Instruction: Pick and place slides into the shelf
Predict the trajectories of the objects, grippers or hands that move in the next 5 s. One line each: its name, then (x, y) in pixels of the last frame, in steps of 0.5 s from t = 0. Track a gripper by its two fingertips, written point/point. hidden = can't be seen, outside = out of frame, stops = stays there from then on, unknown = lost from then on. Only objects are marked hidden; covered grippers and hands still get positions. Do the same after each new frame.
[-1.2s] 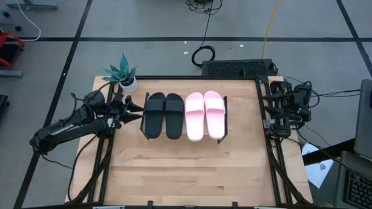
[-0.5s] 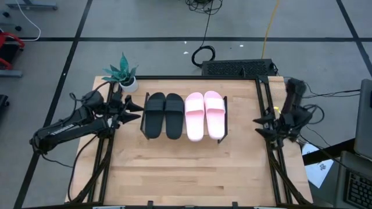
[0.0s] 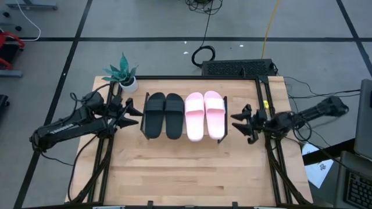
robot's left gripper: (143, 116)/(138, 123) (141, 113)/(136, 120) (138, 112)/(133, 119) (140, 121)/(135, 129) (143, 124)/(140, 133) (138, 128)/(133, 136) (140, 129)/(136, 137) stops
robot's right gripper: (232, 124)/(231, 118) (237, 115)/(235, 109) (242, 114)/(240, 107) (238, 114)/(237, 108) (234, 114)/(234, 108) (233, 118)/(233, 112) stops

